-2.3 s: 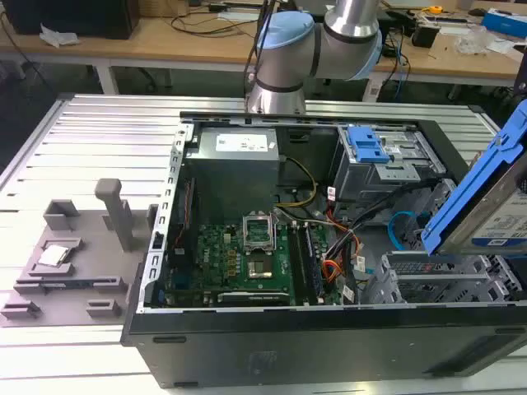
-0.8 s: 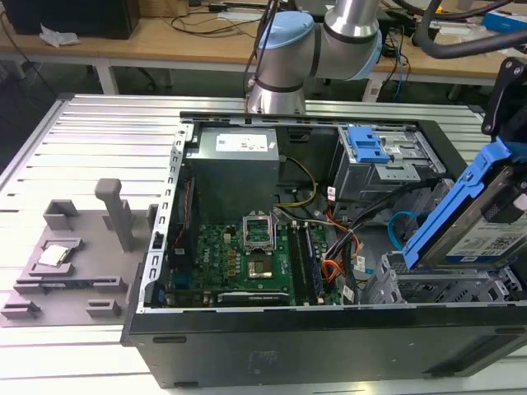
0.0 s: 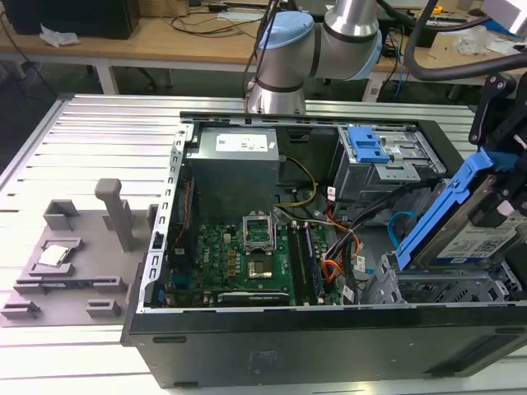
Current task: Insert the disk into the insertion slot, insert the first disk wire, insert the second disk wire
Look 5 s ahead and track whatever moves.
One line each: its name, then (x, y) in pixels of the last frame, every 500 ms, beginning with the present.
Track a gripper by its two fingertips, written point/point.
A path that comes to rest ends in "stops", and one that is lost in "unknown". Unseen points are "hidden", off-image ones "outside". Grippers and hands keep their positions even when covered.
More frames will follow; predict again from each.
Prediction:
hard disk in blue caddy: (481, 216) (475, 219) (470, 222) (463, 228) (457, 233) (452, 238) (445, 247) (433, 265) (427, 276) stops
gripper: (468, 199)/(481, 221) (463, 202)/(476, 223) (459, 204)/(472, 226) (454, 212)/(466, 233) (449, 218)/(460, 239) (444, 225)/(455, 246) (444, 225)/(455, 246) (443, 222)/(457, 249) (445, 228)/(453, 244) (449, 236)/(449, 236) (448, 236)/(449, 236)

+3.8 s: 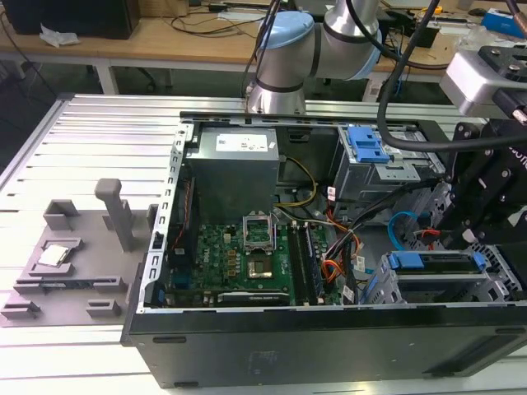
gripper: (443, 223)/(456, 249) (447, 233)/(450, 239) (448, 236)/(449, 236) (448, 236)/(449, 236) (461, 235)/(462, 236) (466, 225)/(467, 226) (460, 229)/(461, 230) (460, 230)/(461, 231) (455, 223)/(463, 237) (450, 221)/(458, 235) (447, 225)/(454, 239)

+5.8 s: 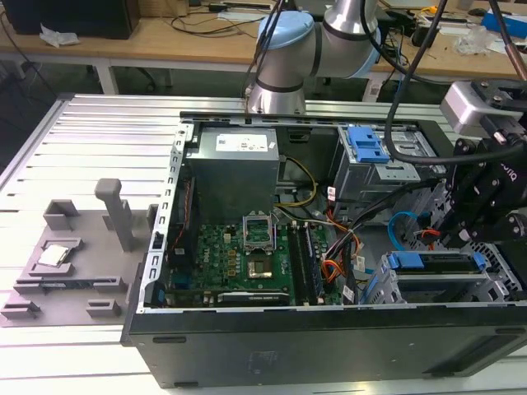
gripper: (445, 229)/(452, 243) (447, 232)/(450, 239) (450, 238)/(453, 244) (453, 242)/(456, 249) (452, 245)/(455, 251) (451, 246)/(454, 253) (451, 248)/(454, 254) (451, 249)/(454, 255) (451, 249)/(454, 255) (451, 246)/(456, 258) (462, 233)/(467, 243)

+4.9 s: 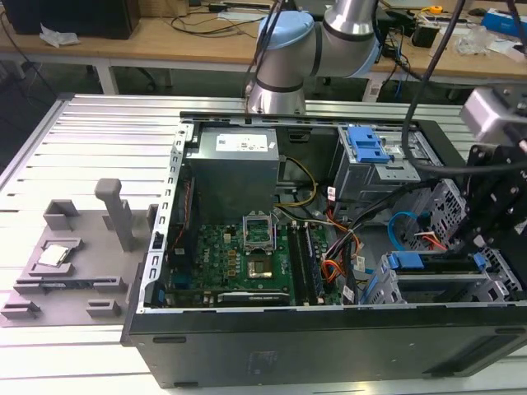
gripper: (459, 235)/(465, 247) (476, 225)/(476, 225) (481, 218)/(482, 219) (482, 218)/(482, 219) (482, 218)/(482, 218) (479, 218)/(479, 218) (463, 218)/(464, 219) (439, 213)/(439, 213) (431, 212)/(431, 213) (428, 210)/(429, 210) (426, 205)/(431, 214)

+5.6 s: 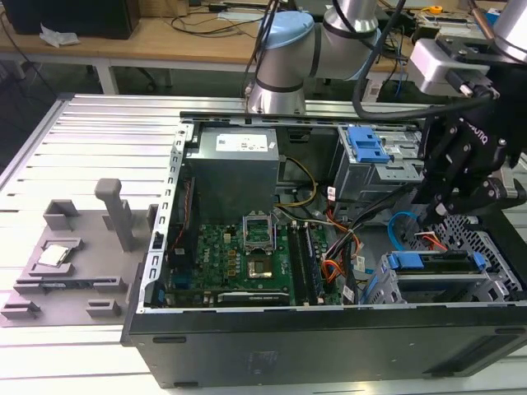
blue SATA data cable: (400, 226) (400, 226) (400, 226) (400, 226) (399, 225) (402, 229) (405, 231) (407, 231) (410, 232) stops
gripper: (420, 203)/(429, 220) (416, 207)/(428, 225) (413, 212)/(425, 229) (413, 213)/(426, 230) (418, 220)/(421, 224) (421, 226)/(424, 231) (423, 235)/(426, 240) (424, 240)/(427, 244) (436, 243)/(439, 247) stops

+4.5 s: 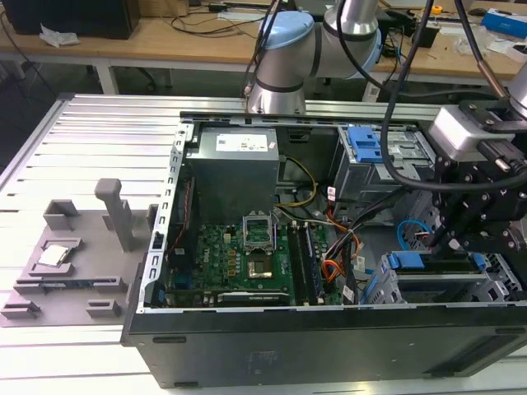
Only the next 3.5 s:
gripper: (438, 245)/(441, 249) (438, 246)/(441, 251) (437, 248)/(440, 253) (438, 252)/(441, 257) (436, 250)/(442, 260) (446, 238)/(452, 248) (461, 227)/(461, 228) (464, 224)/(465, 224)

